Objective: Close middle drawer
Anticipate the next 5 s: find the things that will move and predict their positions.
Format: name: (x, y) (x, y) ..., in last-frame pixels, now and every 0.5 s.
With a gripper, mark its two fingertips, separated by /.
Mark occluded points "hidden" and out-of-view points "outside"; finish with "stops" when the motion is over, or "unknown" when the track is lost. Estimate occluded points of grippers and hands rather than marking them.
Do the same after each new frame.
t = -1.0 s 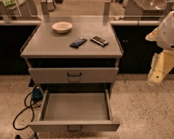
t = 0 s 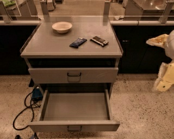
gray drawer with black handle: (75, 110) (75, 110) (75, 110) (75, 110) (75, 110) (75, 110) (75, 110) (76, 108) (76, 103) (76, 100) (76, 93)
robot gripper: (147, 42)/(156, 92) (136, 68)/(144, 114) (125, 94)/(131, 136) (115, 118)/(120, 138) outside outside (109, 136)/(112, 138) (103, 128)/(109, 138) (102, 124)/(108, 138) (105, 114)/(109, 136) (107, 104)/(108, 128)

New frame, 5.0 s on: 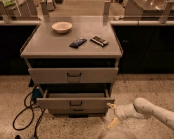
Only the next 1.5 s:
gray drawer with black handle: (76, 93) (76, 93) (76, 91) (76, 90)
robot gripper: (107, 104)/(108, 128) (107, 103)/(108, 127) (109, 99)/(110, 122) (111, 96)/(112, 118)

